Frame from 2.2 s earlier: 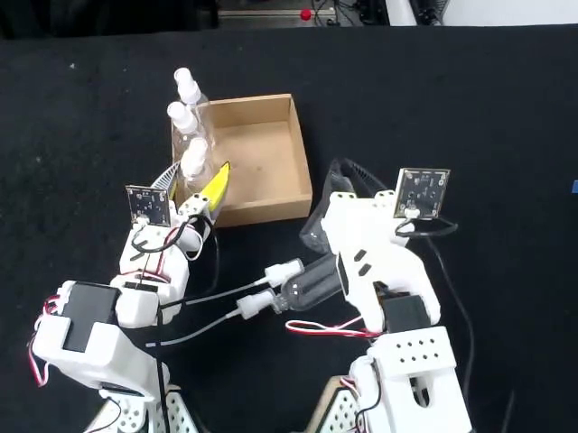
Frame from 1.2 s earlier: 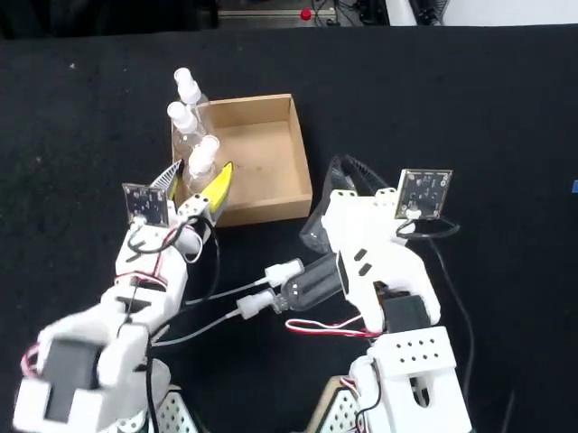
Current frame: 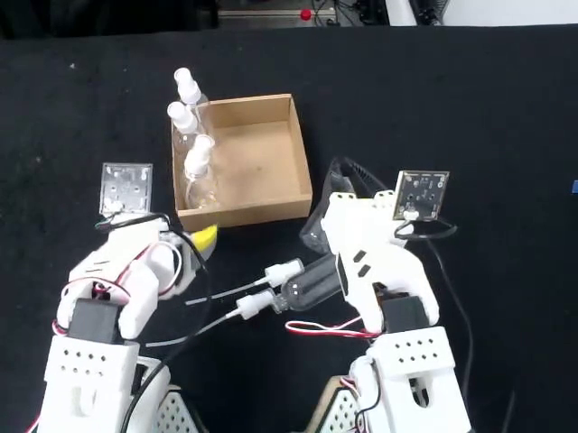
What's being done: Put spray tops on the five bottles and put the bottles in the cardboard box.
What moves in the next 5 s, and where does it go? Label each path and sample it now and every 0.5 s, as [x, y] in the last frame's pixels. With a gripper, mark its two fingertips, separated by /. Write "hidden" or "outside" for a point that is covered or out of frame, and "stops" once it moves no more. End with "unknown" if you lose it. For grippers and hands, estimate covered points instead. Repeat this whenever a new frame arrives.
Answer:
clear plastic bottle: [318, 281] [318, 281] [318, 281] [318, 281] [314, 291] [316, 314] [318, 322] [351, 306] [457, 293] [483, 288] [486, 285]
left gripper: [163, 219]/[217, 226] [188, 272]/[234, 282] [192, 282]/[232, 293] [184, 279]/[222, 287] stops
right gripper: [335, 159]/[345, 158] [335, 166]/[348, 163] [333, 221]/[348, 210] [327, 282]/[328, 249] [318, 306]/[313, 264] [311, 331]/[301, 286] [312, 340]/[307, 301] [337, 320]/[348, 287] [435, 292]/[467, 275] [459, 285]/[496, 270] [461, 283]/[497, 266]

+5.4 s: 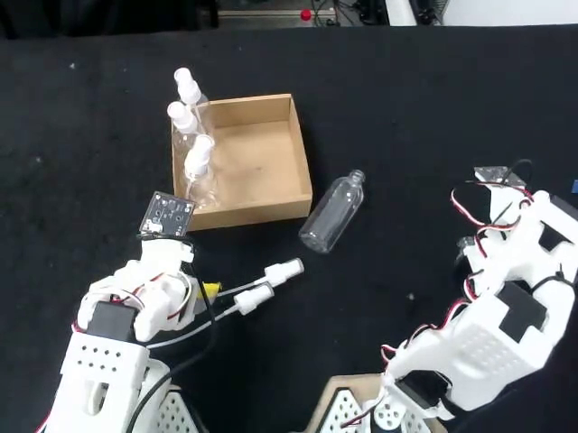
clear plastic bottle: [488, 283] [507, 271] [527, 260] [538, 253] [538, 253] [538, 253] [538, 253] [538, 253] [538, 253] [538, 253] [530, 247]
left gripper: [182, 279]/[220, 285] [207, 286]/[240, 302] [232, 293]/[261, 320] [245, 297]/[270, 330] [235, 296]/[254, 326] [233, 301]/[253, 333] [250, 301]/[273, 335] [248, 302]/[267, 337] [246, 309]/[262, 346] [255, 315]/[269, 342] [247, 297]/[261, 315]
right gripper: [462, 281]/[498, 262] [483, 264]/[522, 252] [504, 247]/[546, 242] [517, 236]/[560, 236] [517, 236]/[560, 236] [517, 236]/[560, 236] [517, 236]/[560, 236] [517, 236]/[560, 236] [517, 236]/[560, 236] [517, 236]/[560, 236] [508, 230]/[553, 231]

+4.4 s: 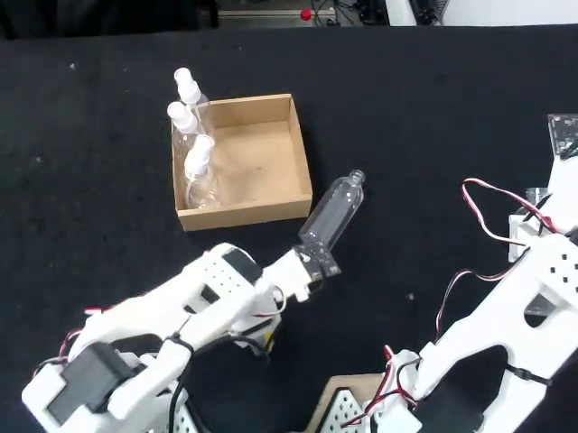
clear plastic bottle: [538, 253] [538, 253] [497, 224] [399, 201] [330, 194] [316, 205] [317, 206] [317, 206] [317, 206] [316, 206] [314, 195]
white spray top with tube: hidden hidden hidden hidden [213, 118] [276, 100] [301, 106] [317, 131] [318, 164] [318, 176] [317, 167]
left gripper: [255, 317]/[269, 345] [256, 310]/[267, 329] [215, 244]/[237, 258] [182, 161]/[216, 169] [196, 99]/[243, 104] [258, 77]/[309, 86] [286, 83]/[332, 94] [304, 110]/[346, 122] [307, 145]/[345, 156] [277, 161]/[328, 177] [151, 156]/[215, 157]
right gripper: [517, 236]/[560, 236] [517, 236]/[560, 236] [475, 204]/[524, 207] [373, 187]/[424, 184] [301, 185]/[353, 176] [286, 200]/[336, 186] [286, 201]/[337, 187] [286, 201]/[337, 187] [286, 200]/[337, 187] [286, 201]/[336, 187] [284, 185]/[336, 174]

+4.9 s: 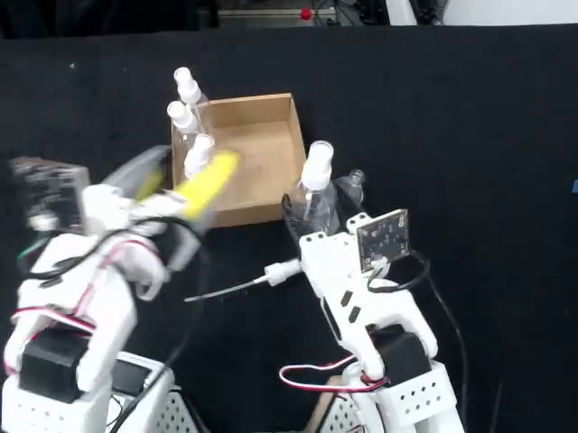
clear plastic bottle: [315, 204] [312, 161] [283, 133] [273, 131] [267, 134] [263, 139] [256, 139] [253, 140] [257, 138] [261, 137] [263, 139]
white spray top with tube: [316, 175] [322, 134] [288, 102] [276, 99] [269, 103] [267, 108] [260, 107] [254, 108] [258, 107] [263, 105] [266, 106]
left gripper: [169, 147]/[237, 153] [78, 193]/[129, 172] [87, 207]/[135, 186] stops
right gripper: [284, 195]/[335, 183] [281, 145]/[340, 136] [256, 119]/[303, 108] [249, 117]/[291, 106] [245, 123]/[285, 112] [241, 129]/[281, 121] [235, 129]/[274, 120] [232, 131]/[271, 120] [236, 130]/[275, 118] [240, 128]/[280, 116] [243, 130]/[283, 118]

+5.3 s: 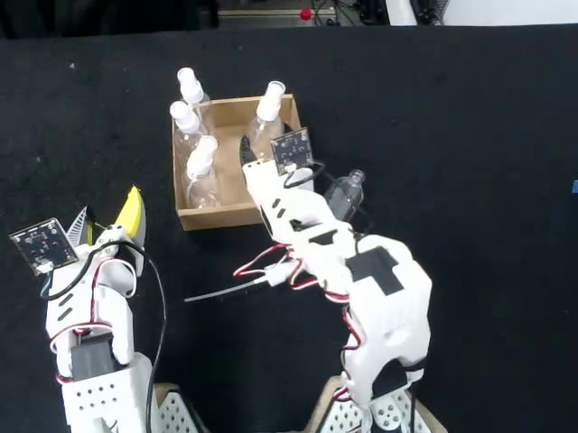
white spray top with tube: [269, 109] [271, 105] [271, 97] [268, 100] [267, 101] [266, 103] [264, 103] [259, 104] stops
right gripper: [245, 135]/[284, 123] [247, 132]/[288, 119] [246, 124]/[286, 112] [244, 127]/[285, 114] [244, 128]/[284, 115] [244, 130]/[283, 117] [241, 130]/[281, 118] [237, 131]/[277, 119] [233, 133]/[274, 118] [232, 132]/[276, 116] [235, 135]/[281, 118]

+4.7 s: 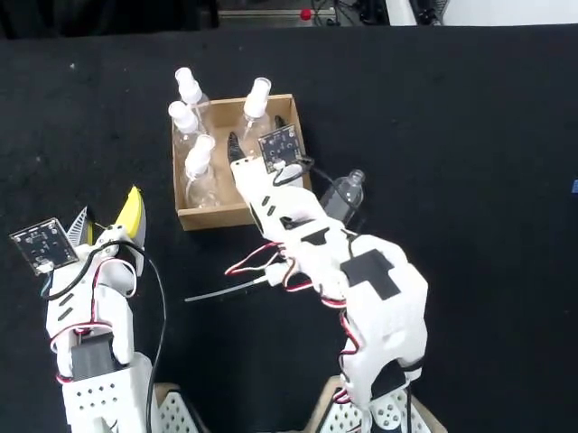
clear plastic bottle: [332, 212] [332, 212] [332, 212] hidden [332, 212] [332, 212] [332, 215] [350, 220] [367, 224] [384, 229] [385, 227]
right gripper: [232, 132]/[277, 115] [237, 137]/[283, 120] [241, 142]/[288, 124] [281, 151]/[331, 137] [350, 157]/[394, 164] [331, 177]/[368, 204] [325, 186]/[359, 213] [337, 196]/[372, 210] [349, 206]/[385, 208] [360, 216]/[398, 206] [363, 215]/[401, 205]

